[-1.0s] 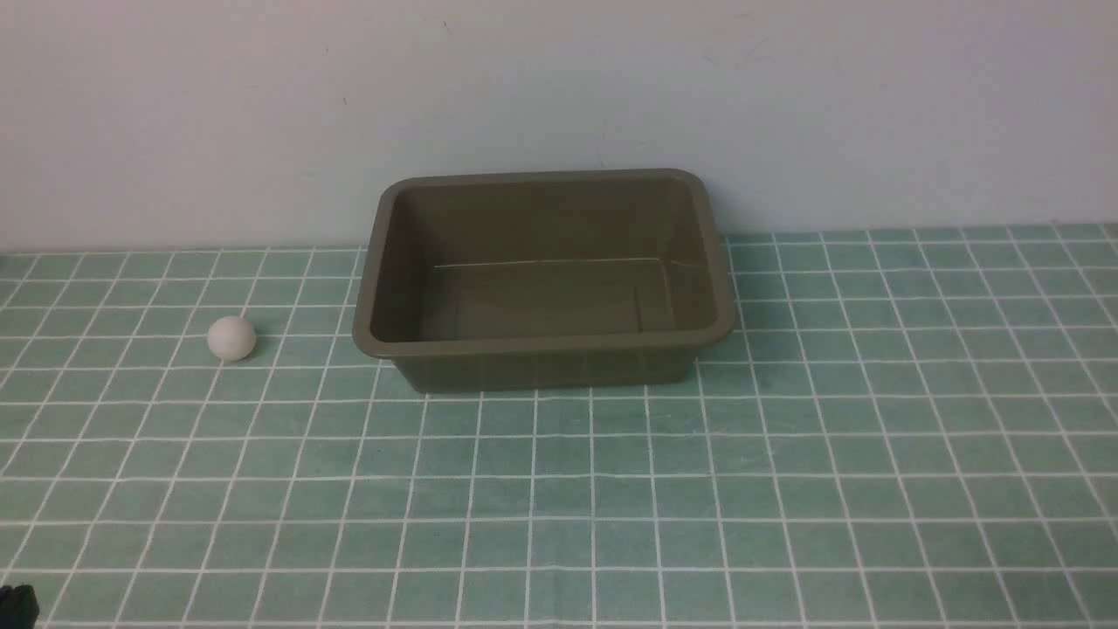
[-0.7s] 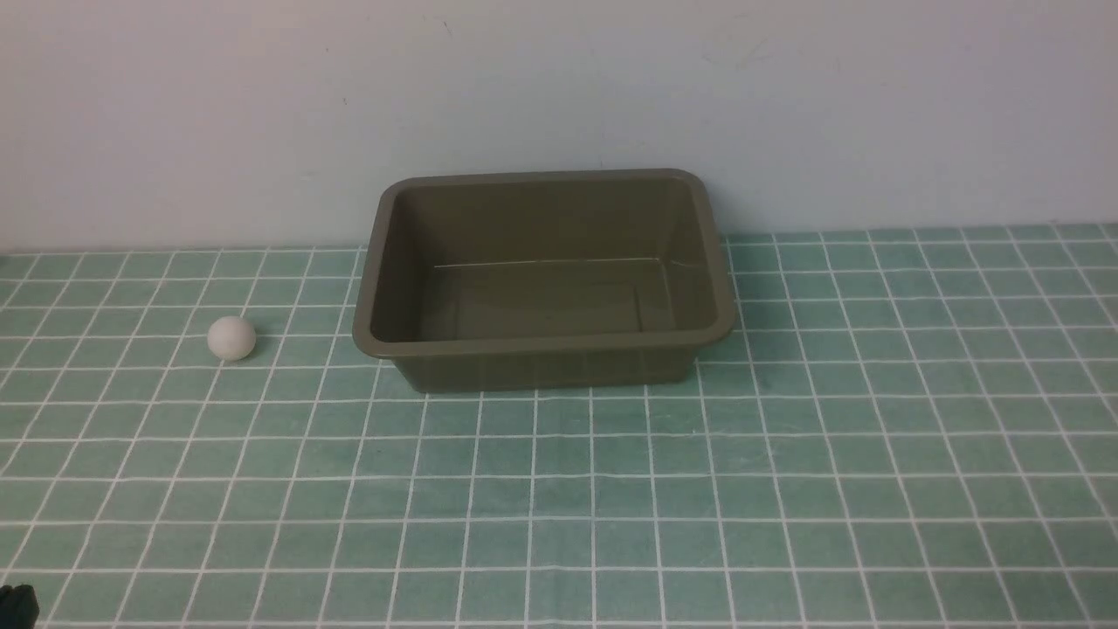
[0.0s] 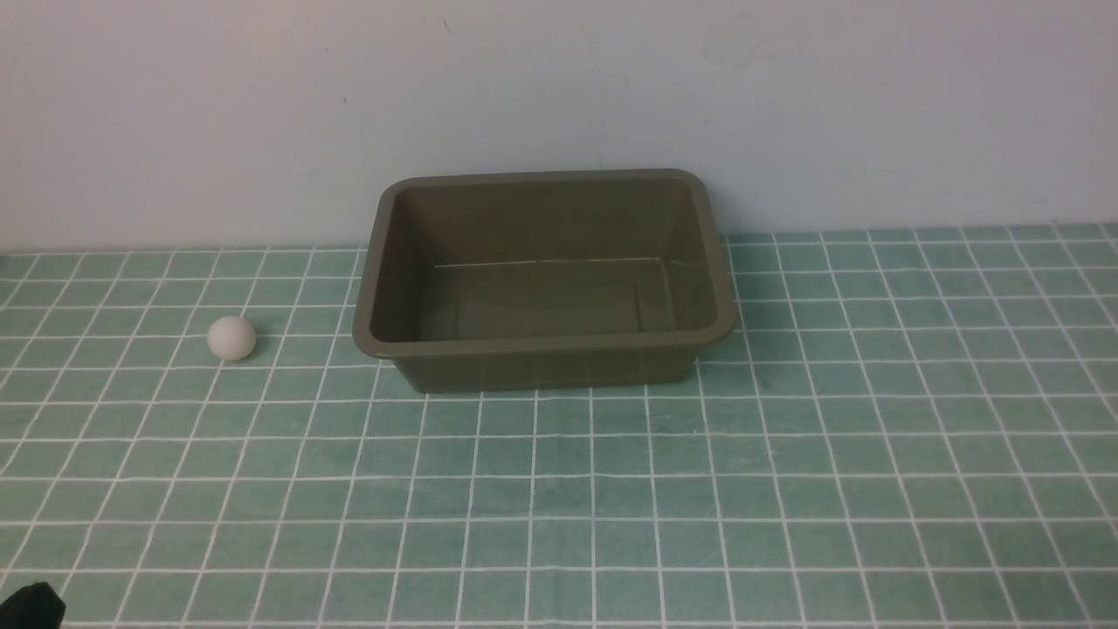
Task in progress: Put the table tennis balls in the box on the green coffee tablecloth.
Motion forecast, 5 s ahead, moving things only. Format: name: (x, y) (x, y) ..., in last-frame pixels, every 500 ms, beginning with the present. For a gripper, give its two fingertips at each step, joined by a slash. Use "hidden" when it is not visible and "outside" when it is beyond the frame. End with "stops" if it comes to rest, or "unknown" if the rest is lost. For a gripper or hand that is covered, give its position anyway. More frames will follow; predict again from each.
white table tennis ball: (231, 339) (231, 339) (231, 339) (231, 339) (231, 339) (226, 339) (218, 340) (243, 246) (342, 234) (471, 286) (535, 314)
robot's left gripper: (55, 601)/(55, 601) (2, 545)/(2, 545) outside (79, 289)/(126, 292) (174, 276)/(247, 279) (197, 314)/(264, 319) (200, 327)/(238, 333) (263, 188)/(305, 191) (522, 256)/(553, 272) (515, 275)/(556, 298) (486, 173)/(487, 173)

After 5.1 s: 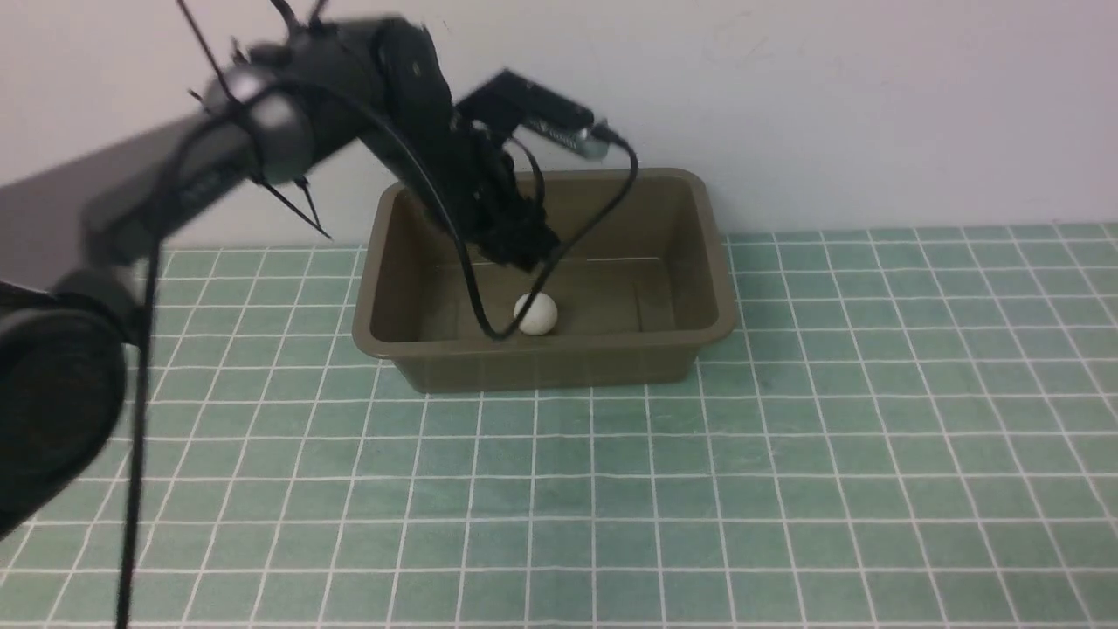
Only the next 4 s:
robot's left gripper: (474, 165)/(474, 165) (130, 186)/(130, 186) outside outside outside outside stops

